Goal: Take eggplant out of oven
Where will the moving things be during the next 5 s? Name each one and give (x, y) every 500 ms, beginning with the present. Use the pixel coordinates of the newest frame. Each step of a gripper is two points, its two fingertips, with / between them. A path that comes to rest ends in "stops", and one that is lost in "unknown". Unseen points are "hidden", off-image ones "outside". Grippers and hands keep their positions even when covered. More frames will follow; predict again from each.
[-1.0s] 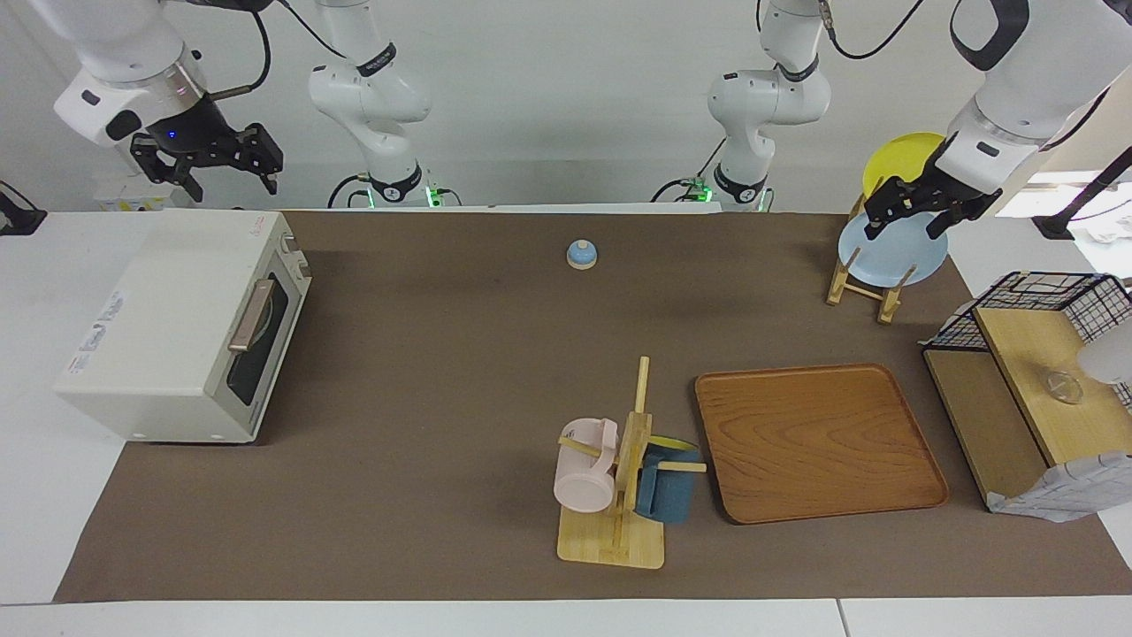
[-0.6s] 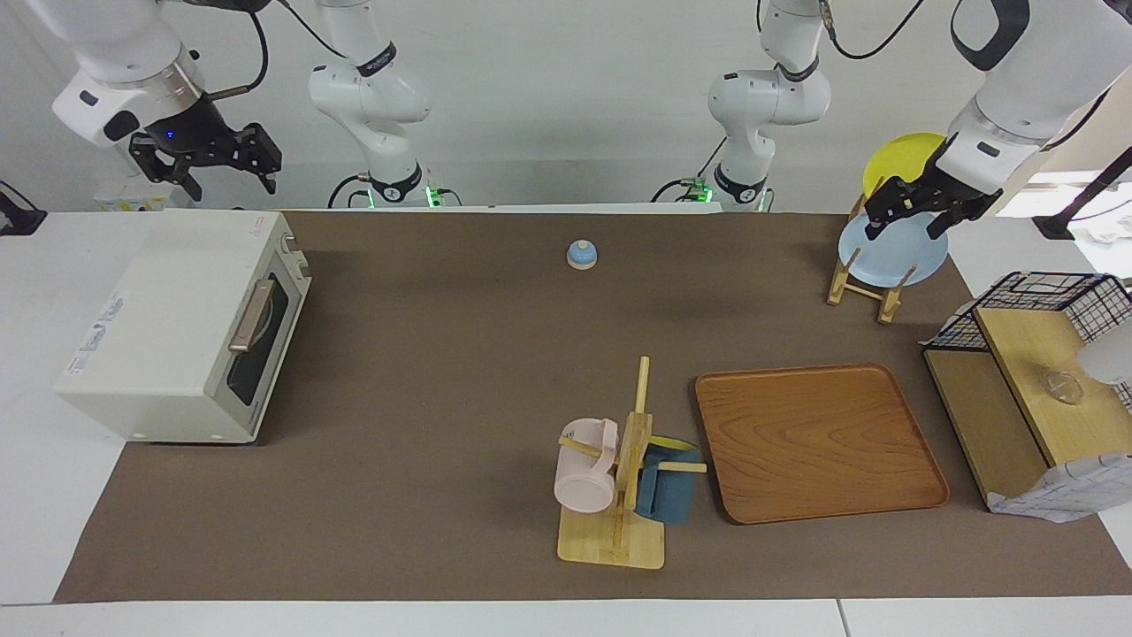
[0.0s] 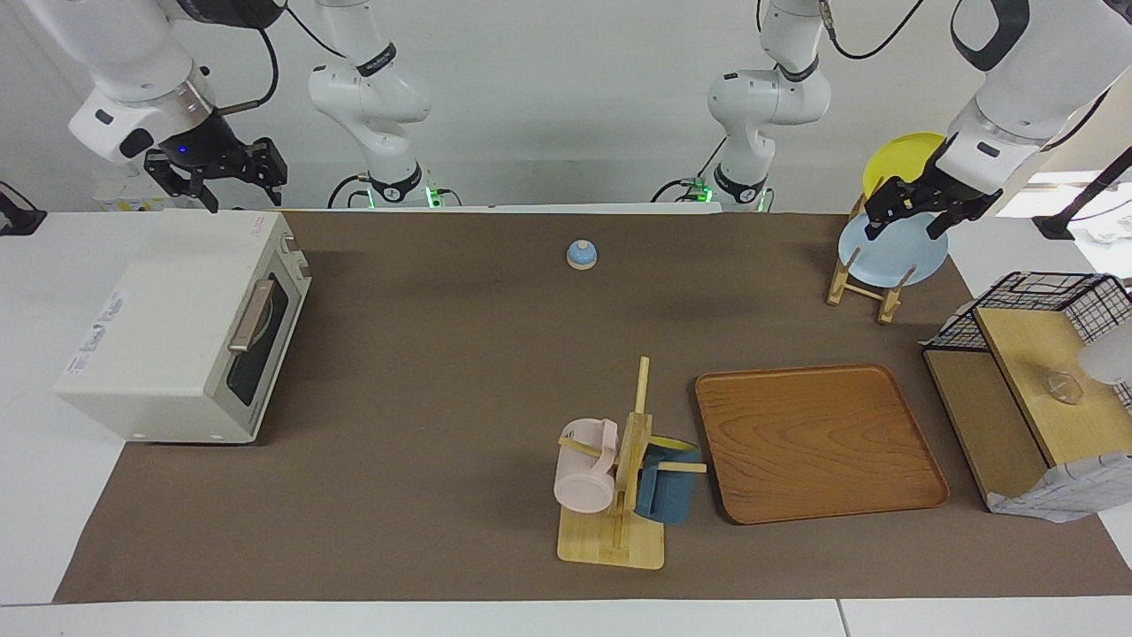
toaster oven door: (262, 341) (262, 341) (262, 341) (262, 341) (275, 346) (318, 365) stops
pale green plate: hidden hidden hidden hidden (237, 322) (260, 325) (263, 326) (269, 327) (271, 329) (287, 340) (427, 316)
dark eggplant: hidden hidden hidden hidden (230, 322) (262, 325) (264, 326) (269, 327) (271, 329) (289, 340) (416, 321)
robot's left gripper: (874, 235)/(931, 233) (874, 235)/(931, 233) (874, 235)/(931, 233) (874, 235)/(931, 233) (874, 235)/(931, 233) (874, 235)/(931, 233) (874, 235)/(931, 233) (874, 235)/(931, 233) (874, 235)/(931, 233) (891, 235)/(947, 231) (909, 238)/(962, 232)
robot's right gripper: (216, 207)/(277, 201) (275, 268)/(282, 267) (258, 281)/(258, 281) (252, 297)/(253, 296) (280, 305)/(281, 305) (371, 361)/(372, 361) (363, 347)/(393, 345) (318, 324)/(350, 325) (313, 329)/(332, 328) (332, 327)/(333, 327) (475, 305)/(477, 305)

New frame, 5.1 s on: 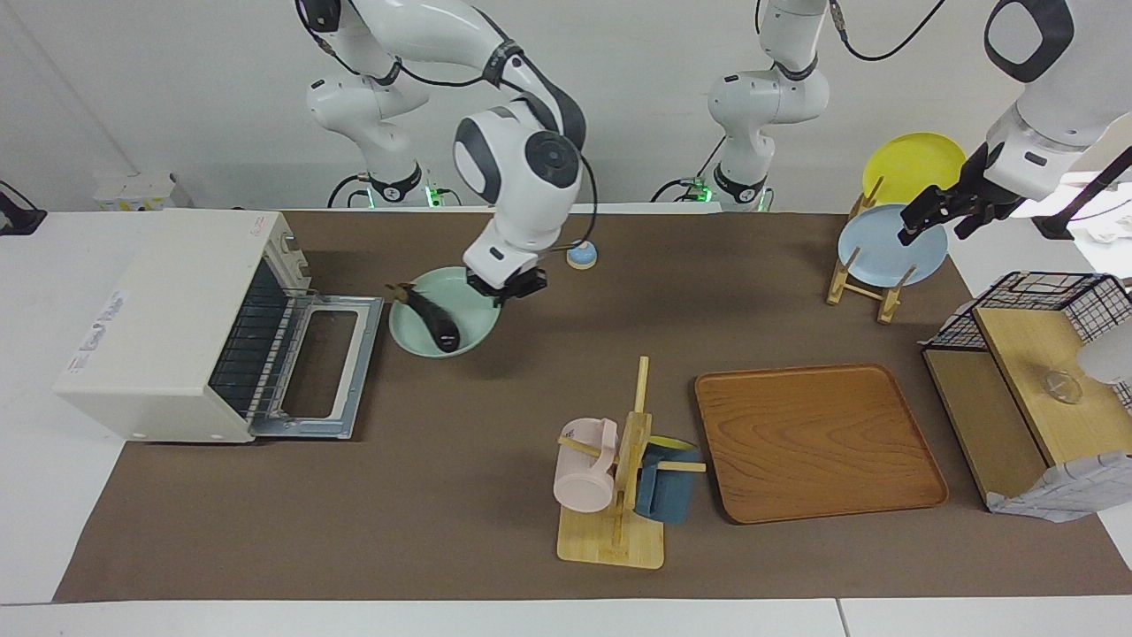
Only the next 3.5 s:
toaster oven door: (320, 366) (320, 366) (320, 366) (320, 366) (320, 366) (311, 361) (277, 347) (262, 341)
pale green plate: (444, 313) (552, 323) (582, 327) stops
dark eggplant: (432, 318) (540, 323) (571, 326) (571, 326) (575, 329) (703, 359) (803, 419) (806, 441)
robot's left gripper: (908, 240)/(960, 234) (875, 271)/(924, 265) (782, 317)/(828, 306) (580, 339)/(622, 328) (566, 346)/(585, 340) (707, 382)/(727, 375) (822, 439)/(848, 432) (842, 335)/(892, 327)
robot's right gripper: (495, 305)/(497, 305) (620, 320)/(623, 321) (549, 337)/(587, 340) (400, 360)/(406, 361) (373, 359)/(380, 359) (365, 351)/(371, 350) (265, 305)/(278, 303) (184, 205)/(253, 201)

